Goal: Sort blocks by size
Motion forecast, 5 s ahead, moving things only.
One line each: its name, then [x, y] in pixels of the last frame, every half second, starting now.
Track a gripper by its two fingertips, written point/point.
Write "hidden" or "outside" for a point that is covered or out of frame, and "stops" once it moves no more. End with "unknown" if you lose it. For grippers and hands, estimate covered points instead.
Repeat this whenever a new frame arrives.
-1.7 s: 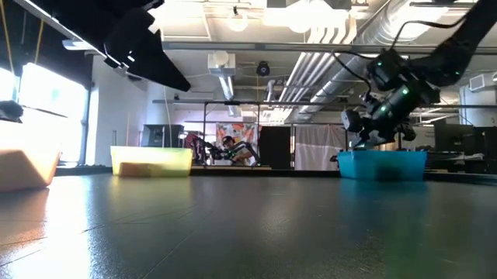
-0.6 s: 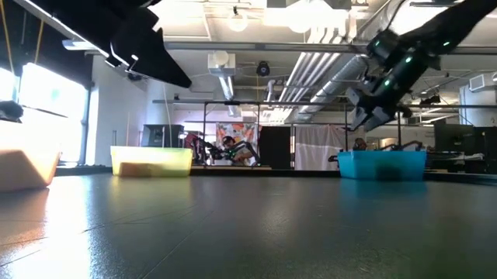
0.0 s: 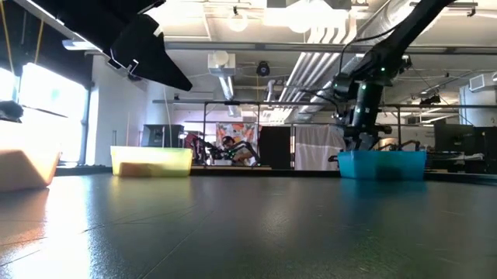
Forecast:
teal block: hidden hidden [357, 149] [334, 119] [295, 70] [257, 36] [242, 38] [226, 62] [174, 135] [171, 163] [172, 165]
left gripper: [189, 91]/[192, 85] [189, 91]/[192, 85] [189, 91]/[192, 85] [208, 88]/[212, 80] [239, 84]/[247, 70] [261, 73]/[258, 51] [262, 68]/[253, 45] [245, 84]/[238, 70] [181, 141]/[173, 136] [169, 134]/[159, 132] [160, 97]/[165, 88]
right gripper: [349, 158]/[366, 158] [351, 155]/[363, 156] [353, 152]/[361, 153] [328, 118]/[336, 122] [286, 63]/[296, 72] [247, 28]/[257, 41] [233, 33]/[242, 45] [239, 29]/[245, 44] [269, 2]/[267, 18] [310, 15]/[308, 31] [374, 44]/[371, 54]

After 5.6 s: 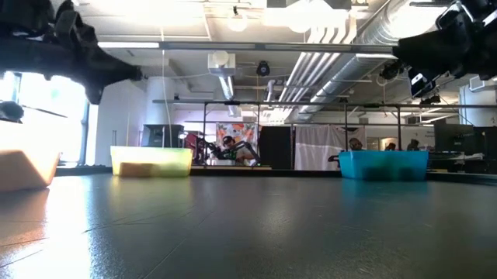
left gripper: [140, 76]/[139, 71] [130, 83]/[130, 78] [124, 63]/[123, 58] [121, 59]/[121, 55] [117, 55]/[116, 51] [113, 50]/[113, 45] [120, 49]/[120, 44] [125, 69]/[124, 64] stops
right gripper: [392, 50]/[395, 54] [395, 61]/[397, 65] [398, 60]/[399, 64] [397, 61]/[399, 65] [394, 62]/[397, 67] [391, 64]/[393, 69] stops

